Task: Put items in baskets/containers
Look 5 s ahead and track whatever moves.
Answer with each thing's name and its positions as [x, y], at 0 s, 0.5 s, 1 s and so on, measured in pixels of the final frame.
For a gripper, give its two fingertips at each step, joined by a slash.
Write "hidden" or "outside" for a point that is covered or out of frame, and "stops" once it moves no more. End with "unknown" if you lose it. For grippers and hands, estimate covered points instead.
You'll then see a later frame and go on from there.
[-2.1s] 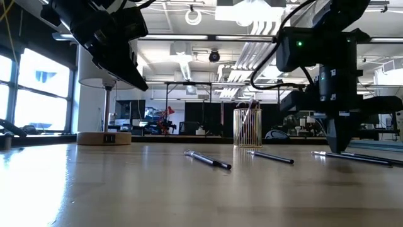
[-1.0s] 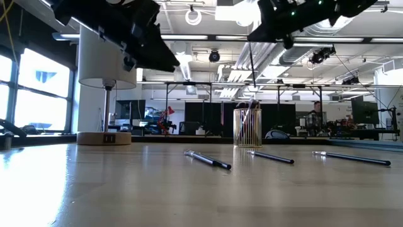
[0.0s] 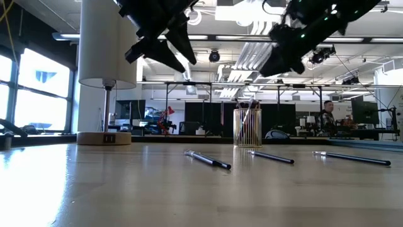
black makeup brush: [201, 158] [201, 158] [201, 158] [200, 157] [191, 154] [215, 96] [277, 46] [297, 62] [247, 72] [244, 89] [244, 122]
black makeup brush: [211, 160] [211, 160] [213, 159] [224, 154] [227, 158] stops
robot's left gripper: [186, 69]/[196, 62] [177, 99]/[187, 95] [196, 128]/[208, 124] [181, 155]/[193, 153] [183, 157]/[183, 157] [213, 96]/[213, 96] [284, 29]/[284, 29] [298, 30]/[298, 30] [241, 46]/[241, 46] [243, 65]/[243, 65] [248, 93]/[251, 92]
robot's right gripper: [261, 73]/[263, 76] [305, 84]/[306, 85] [310, 82]/[311, 83] [314, 80]/[314, 81] [315, 80]/[315, 81] [314, 79]/[314, 80] [333, 96]/[333, 96] [327, 79]/[327, 79] [306, 73]/[306, 73] [302, 70]/[302, 70] [301, 69]/[301, 69]

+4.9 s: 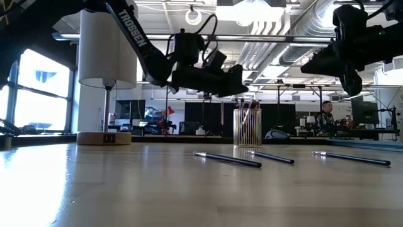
black makeup brush: [352, 158] [352, 158] [352, 158] [352, 158] [352, 158] [352, 158] [353, 157] [343, 145] [278, 109] [261, 115] [247, 119]
robot's left gripper: [247, 90]/[248, 90] [263, 66]/[270, 60] [249, 63]/[252, 61] [233, 95]/[233, 95] [154, 75]/[154, 75] [133, 82]/[133, 82] [127, 86]/[127, 86] [129, 86]/[129, 86] [161, 73]/[161, 69] [182, 75]/[189, 66] [208, 74]/[217, 65]
robot's right gripper: [301, 69]/[301, 69] [302, 67]/[302, 68] [307, 61]/[307, 61] [287, 45]/[287, 45] [306, 99]/[308, 99] [311, 138]/[321, 137] [313, 156]/[319, 156] [306, 130]/[306, 130] [260, 76]/[260, 76] [251, 67]/[251, 67] [251, 90]/[252, 91]

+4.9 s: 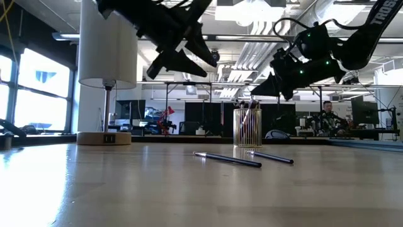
black makeup brush: [228, 160] [228, 160] [228, 160] [228, 160] [228, 160] [228, 160] [216, 160] [227, 142] [249, 90] [270, 54] [272, 52]
robot's left gripper: [207, 74]/[216, 65] [188, 65]/[201, 57] [171, 112]/[187, 105] [186, 136]/[203, 131] [189, 154]/[207, 149] [184, 166]/[202, 162] [186, 165]/[187, 165] [212, 135]/[212, 134] [241, 77]/[241, 77] [276, 35]/[276, 35] [279, 28]/[279, 28]
robot's right gripper: [252, 93]/[252, 93] [268, 83]/[269, 86] [316, 114]/[317, 114] [320, 114]/[320, 115] [323, 116]/[323, 116] [325, 116]/[325, 117] [329, 117]/[329, 118] [329, 117]/[329, 118] [328, 117]/[328, 117] [325, 117]/[325, 117] [314, 109]/[314, 109]

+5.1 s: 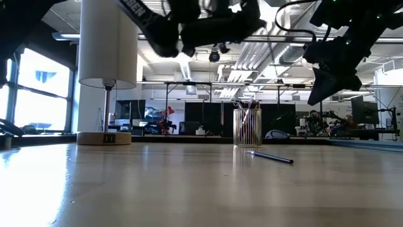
black makeup brush: [271, 52] [245, 91] [246, 111] [246, 123] [246, 123] [246, 123] [246, 123] hidden hidden [246, 123] [246, 123]
black makeup brush: [271, 157] [271, 157] [271, 157] [271, 157] [271, 157] [271, 157] [271, 157] [271, 157] [271, 157] [273, 134] [286, 102]
robot's left gripper: [266, 25]/[266, 25] [249, 65]/[249, 65] [249, 98]/[252, 97] [263, 61]/[272, 56] [275, 64]/[276, 64] [183, 113]/[183, 113] [125, 110]/[125, 110] [119, 112]/[119, 112] [116, 113]/[116, 113] [116, 114]/[116, 114] [123, 113]/[123, 113]
robot's right gripper: [310, 105]/[311, 105] [303, 98]/[303, 98] [302, 97]/[302, 97] [319, 106]/[319, 106] [327, 128]/[327, 128] [265, 68]/[265, 68] [248, 104]/[248, 104] [247, 141]/[255, 140] [248, 160]/[255, 160] [250, 127]/[250, 127] [275, 86]/[275, 86]

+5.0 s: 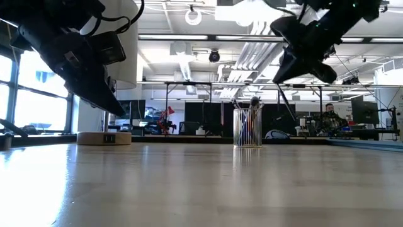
black makeup brush: [286, 102] [258, 84] [249, 92] [247, 96] [247, 108] [247, 122] stops
robot's left gripper: [123, 113]/[123, 113] [148, 88]/[148, 88] [152, 84]/[152, 84] [152, 84]/[152, 84] [153, 82]/[153, 82] [153, 71]/[153, 71] [118, 74]/[118, 74] [99, 58]/[99, 58] stops
robot's right gripper: [275, 86]/[275, 86] [257, 47]/[257, 47] [245, 83]/[245, 83] [244, 64]/[244, 64] [246, 90]/[248, 91] [251, 40]/[251, 42] [250, 41]/[250, 42] [252, 45]/[252, 45] [261, 53]/[261, 53] [300, 67]/[300, 67] [321, 43]/[321, 43]

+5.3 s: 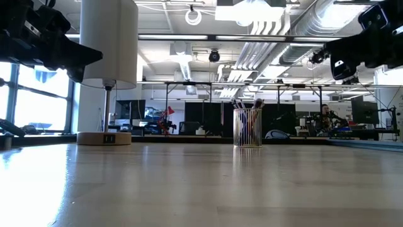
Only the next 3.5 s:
robot's right gripper: [326, 46]/[326, 46] [321, 52]/[321, 52] stops

